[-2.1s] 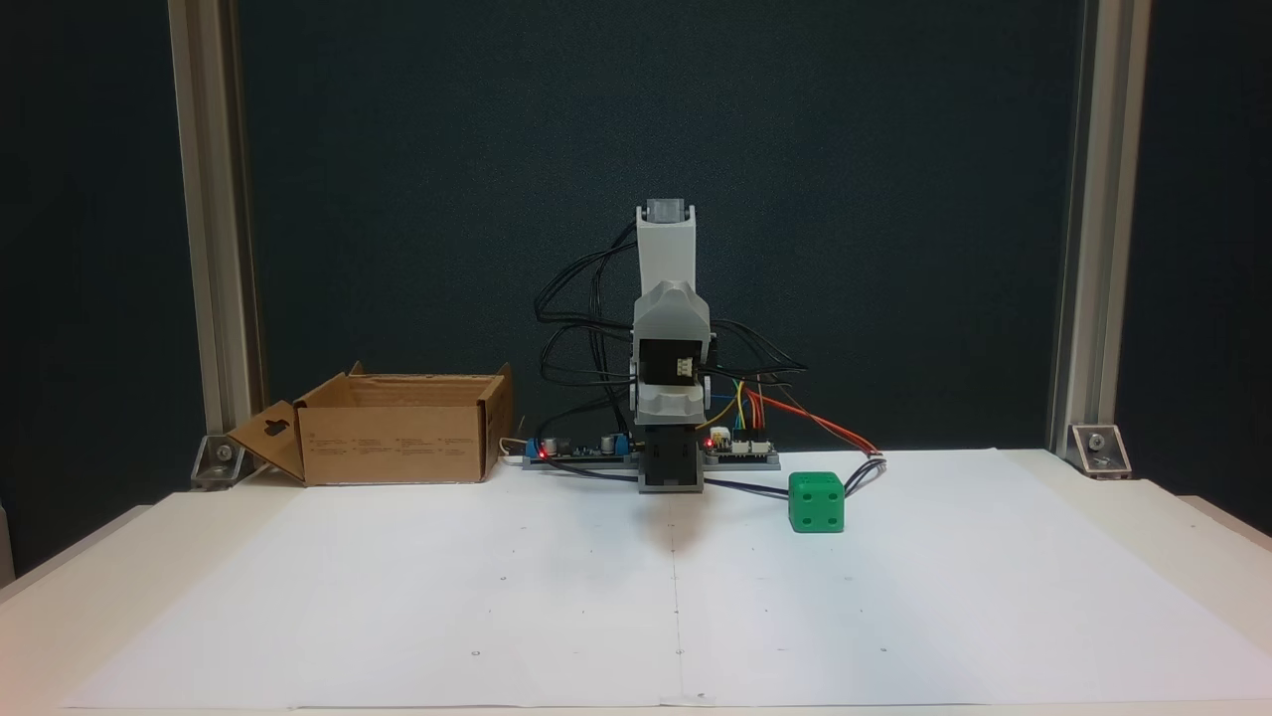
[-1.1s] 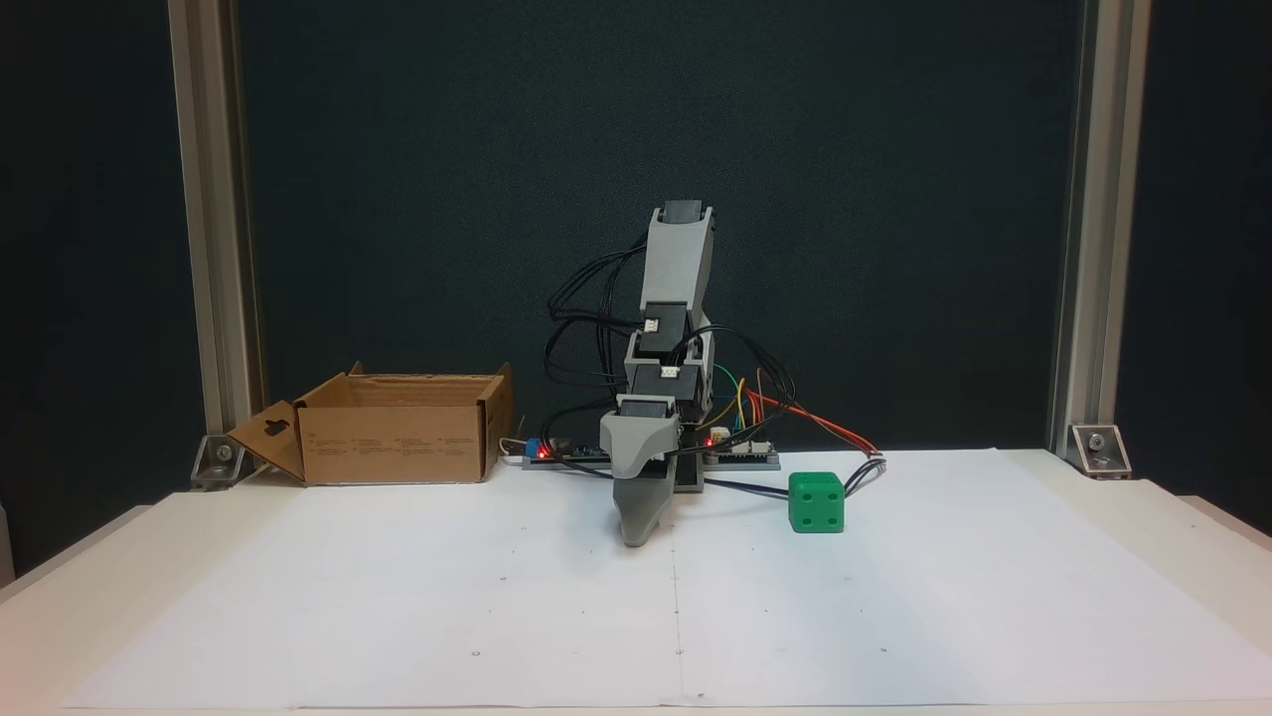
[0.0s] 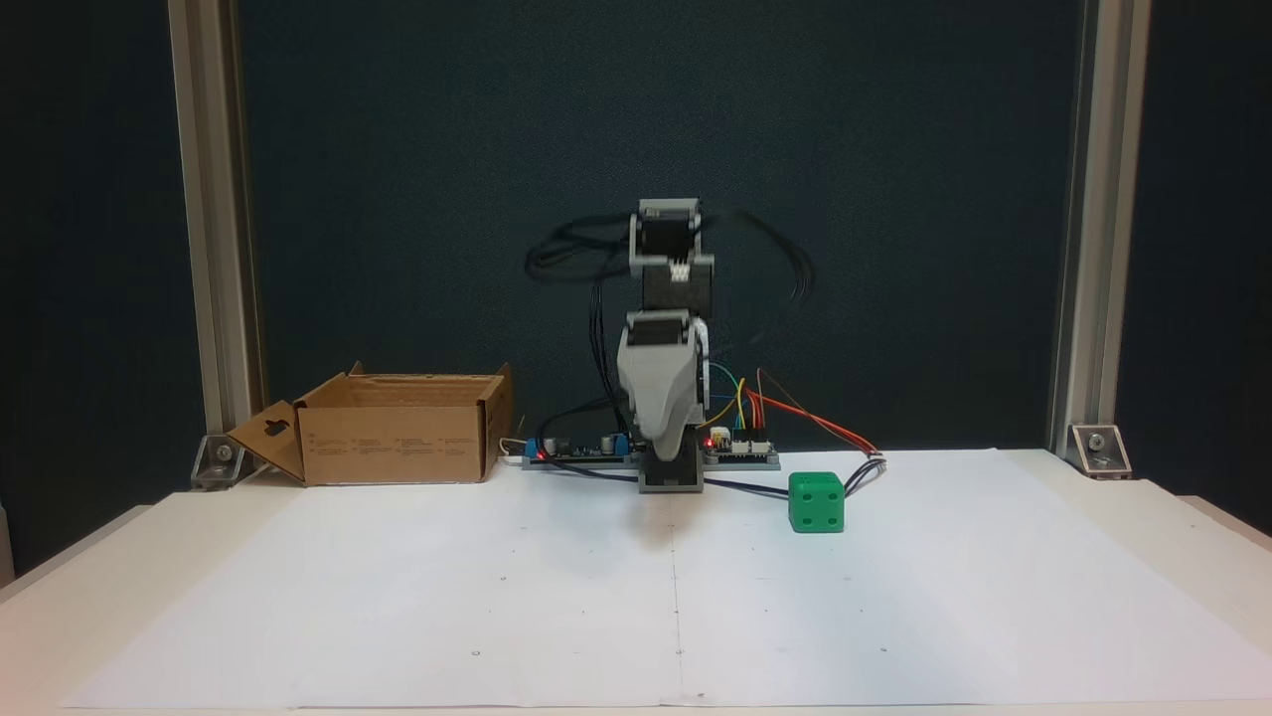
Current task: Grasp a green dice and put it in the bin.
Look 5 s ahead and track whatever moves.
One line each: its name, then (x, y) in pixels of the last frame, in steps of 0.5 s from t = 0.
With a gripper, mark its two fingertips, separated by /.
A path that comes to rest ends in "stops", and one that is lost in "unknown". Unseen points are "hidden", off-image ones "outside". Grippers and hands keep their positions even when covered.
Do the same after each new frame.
gray robot gripper: (652, 438)/(666, 455) (708, 370)/(710, 386) (738, 394)/(737, 393) (802, 401)/(787, 398) (814, 401)/(792, 401) (808, 409)/(787, 405) (802, 416)/(782, 409) (823, 444)/(798, 432) (839, 462)/(812, 448) stops

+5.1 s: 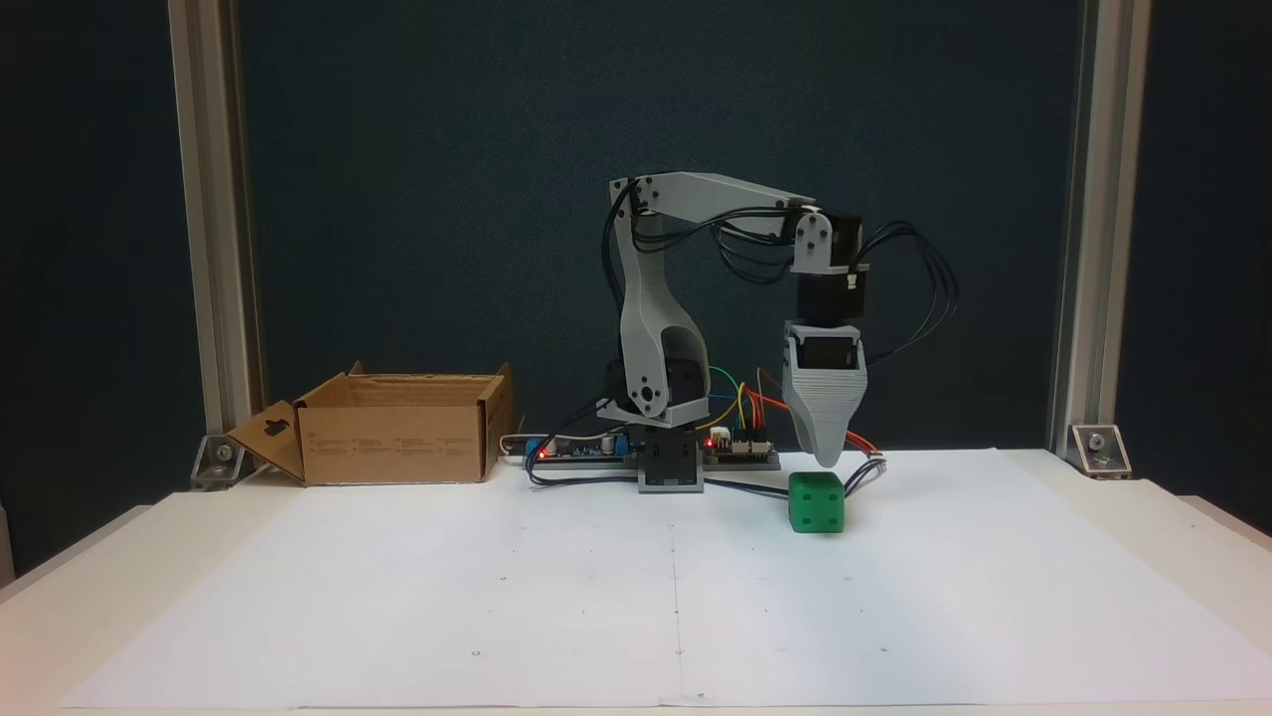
green dice: (815, 501) (815, 501) (815, 501) (815, 501) (815, 501) (815, 501) (815, 501) (814, 501) (813, 499) (811, 490) (784, 442)
gray robot gripper: (829, 463)/(807, 450) (815, 465)/(795, 450) (827, 470)/(805, 456) (836, 477)/(812, 463) (833, 492)/(810, 477) (825, 514)/(804, 495) (823, 523)/(806, 504) (820, 529)/(807, 512) (819, 531)/(809, 515) (816, 522)/(806, 507) (783, 469)/(788, 459)

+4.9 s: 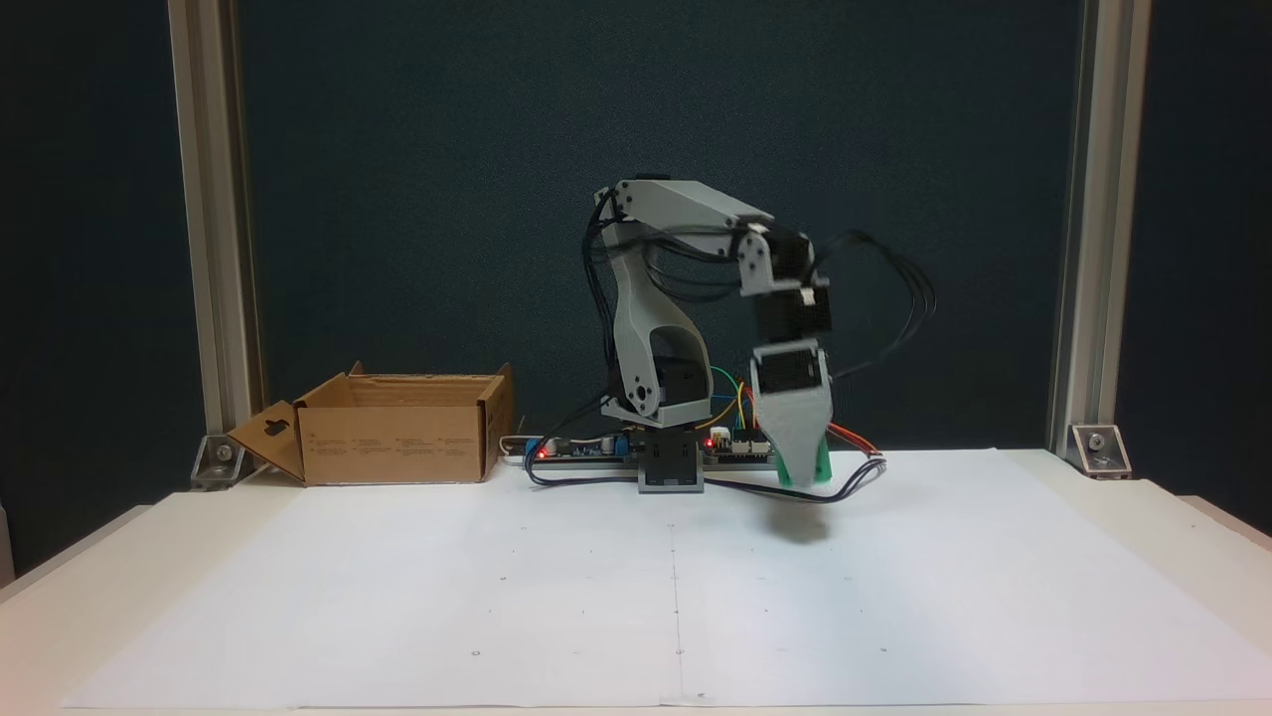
green dice: (801, 455) (718, 390) (497, 368) (401, 356) (425, 394) hidden hidden hidden hidden hidden hidden
gray robot gripper: (803, 483)/(797, 473) (706, 412)/(751, 402) (449, 380)/(513, 402) (366, 360)/(423, 378) (397, 402)/(453, 402) (336, 344)/(419, 368) (276, 231)/(340, 318) (411, 251)/(452, 316) (545, 271)/(565, 313) (680, 290)/(678, 310) (671, 310)/(669, 329)

